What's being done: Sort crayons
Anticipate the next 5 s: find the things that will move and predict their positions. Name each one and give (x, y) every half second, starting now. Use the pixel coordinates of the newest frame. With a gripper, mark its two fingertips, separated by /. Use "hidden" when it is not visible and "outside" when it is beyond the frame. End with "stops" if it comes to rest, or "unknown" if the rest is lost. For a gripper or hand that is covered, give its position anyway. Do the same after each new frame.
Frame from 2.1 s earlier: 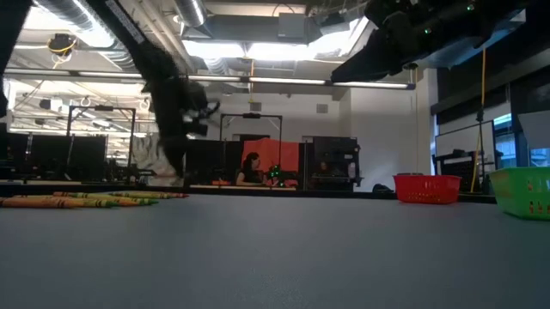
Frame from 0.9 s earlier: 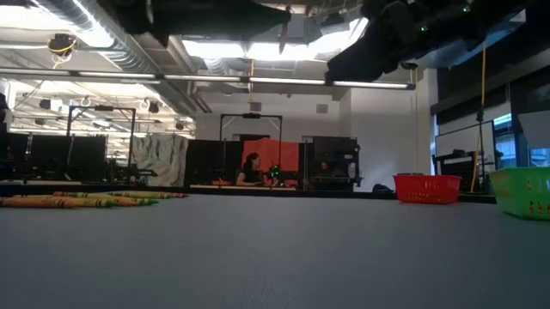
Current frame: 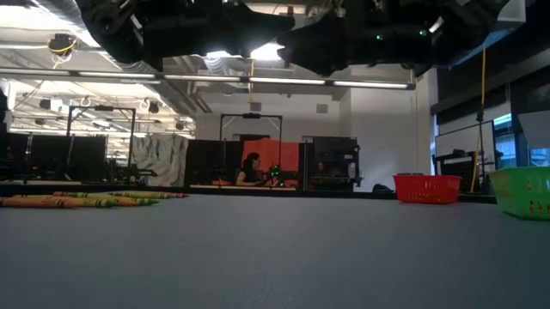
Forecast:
orange crayon: (289, 36) (288, 45) (320, 65) (430, 79) (511, 134) hidden hidden hidden hidden hidden hidden
robot's left gripper: (292, 24)/(292, 24) (292, 28)/(292, 27) (283, 65)/(282, 63) (276, 83)/(275, 81) (276, 83)/(275, 82) (276, 83)/(275, 82) (260, 89)/(260, 89) (207, 119)/(208, 121) (170, 155)/(171, 157) (158, 182)/(156, 183) (156, 189)/(155, 190)
robot's right gripper: (277, 40)/(277, 54) (277, 61)/(277, 62) (315, 83)/(315, 84) (432, 93)/(432, 94) (543, 149)/(545, 150) outside (489, 129)/(494, 139) (400, 87)/(400, 96) (376, 93)/(374, 96) stops

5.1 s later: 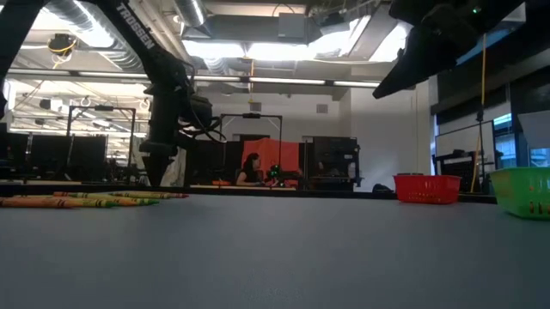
red crayon: hidden hidden hidden (161, 180) (189, 147) (224, 111) (261, 73) (280, 53) (287, 45) (316, 42) (420, 29)
robot's left gripper: (156, 189)/(154, 191) (156, 194)/(153, 195) (153, 195)/(153, 195) (154, 194)/(154, 194) (188, 152)/(188, 152) (252, 90)/(252, 90) (279, 62)/(279, 62) (287, 24)/(287, 24) (290, 21)/(290, 21) (286, 30)/(282, 26) (280, 49)/(279, 46)
robot's right gripper: (376, 94)/(375, 97) (376, 94)/(375, 97) (376, 94)/(375, 97) (376, 94)/(375, 97) (376, 97)/(379, 102) (353, 122)/(359, 122) (317, 93)/(322, 93) (286, 51)/(290, 55) (280, 49)/(280, 49) (298, 58)/(298, 58) (412, 57)/(410, 59)

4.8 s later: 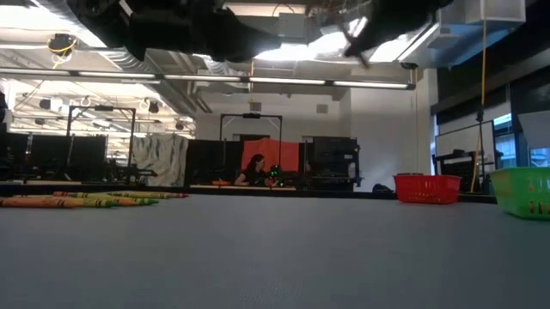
red crayon: (354, 45) (519, 5) hidden hidden hidden hidden hidden hidden hidden hidden hidden
robot's left gripper: (281, 46)/(279, 43) (281, 46)/(279, 43) (280, 25)/(276, 20) (281, 22)/(276, 18) (281, 25)/(277, 21) (262, 91)/(262, 94) (212, 128)/(213, 133) (180, 148)/(179, 151) (163, 176)/(162, 176) (163, 189)/(160, 189) (166, 189)/(163, 190)
robot's right gripper: (349, 55)/(348, 56) outside outside outside outside (431, 92)/(431, 99) (362, 89)/(370, 89) (329, 90)/(334, 85) (313, 76)/(315, 73) stops

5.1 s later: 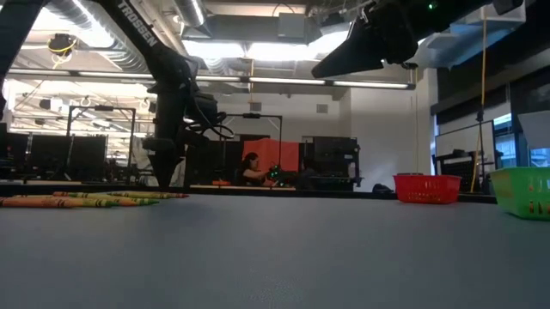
yellow crayon: (153, 195) (153, 195) (156, 191) (171, 169) (186, 148) (223, 101) (256, 63) (267, 55) (274, 45) (303, 53) (333, 60)
red crayon: (163, 196) (157, 196) (151, 196) (148, 196) stops
robot's left gripper: (165, 189)/(163, 190) (161, 198)/(158, 198) (161, 201)/(159, 202) (168, 192)/(168, 192) (198, 146)/(198, 146) (240, 87)/(240, 87) (264, 40)/(264, 40) (271, 33)/(271, 33) (272, 31)/(271, 31) (262, 37)/(259, 32) (238, 52)/(238, 50)
robot's right gripper: (313, 75)/(314, 74) (313, 75)/(314, 74) (313, 75)/(314, 74) (312, 73)/(314, 73) (308, 66)/(313, 68) (301, 79)/(309, 78) (267, 80)/(273, 84) (260, 62)/(263, 68) (260, 57)/(260, 58) (272, 74)/(272, 74) (331, 71)/(332, 71)

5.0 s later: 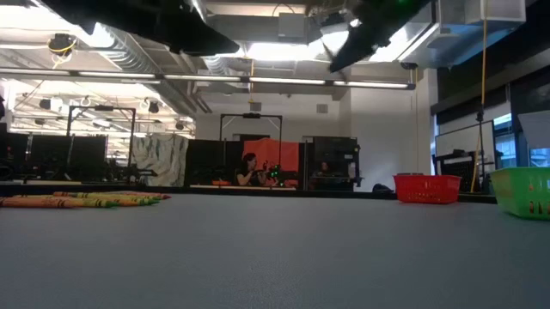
yellow crayon: (333, 60) (366, 96) (399, 131) (421, 168) (425, 197) stops
robot's left gripper: (238, 52)/(238, 50) (238, 51)/(238, 50) (238, 51)/(238, 50) (238, 51)/(238, 50) (238, 52)/(238, 50) (237, 65)/(237, 64) (206, 107)/(207, 108) (171, 146)/(170, 149) (158, 181)/(154, 183) (157, 188)/(152, 189) (155, 196)/(150, 198)
robot's right gripper: (331, 71)/(332, 71) (378, 108)/(379, 107) (413, 146)/(415, 146) (420, 168)/(423, 167) (407, 155)/(416, 153) (318, 96)/(324, 100) (305, 60)/(306, 66) (306, 63)/(307, 69) (308, 69)/(308, 74) stops

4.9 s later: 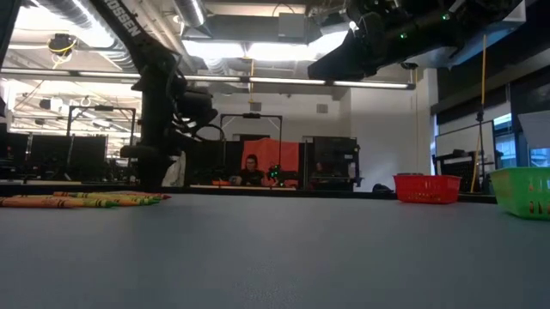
red crayon: (146, 196) (147, 196) (156, 191) (194, 161) (243, 91) (270, 41) (282, 37) (294, 34) (325, 25) (388, 9) hidden
robot's left gripper: (155, 195)/(150, 197) (156, 197)/(152, 198) (167, 196)/(167, 196) (206, 161)/(205, 161) (254, 83)/(254, 83) (270, 27)/(270, 27) (281, 30)/(281, 30) (280, 35)/(280, 34) (270, 42)/(266, 37) (265, 27)/(259, 20) (260, 8)/outside
robot's right gripper: (308, 70)/(309, 76) (308, 70)/(309, 76) (308, 70)/(309, 76) (311, 81)/(312, 88) (305, 70)/(306, 82) (283, 50)/(282, 62) (264, 47)/(264, 58) (265, 65)/(264, 67) (313, 44)/(312, 46) (458, 12)/(452, 17) outside

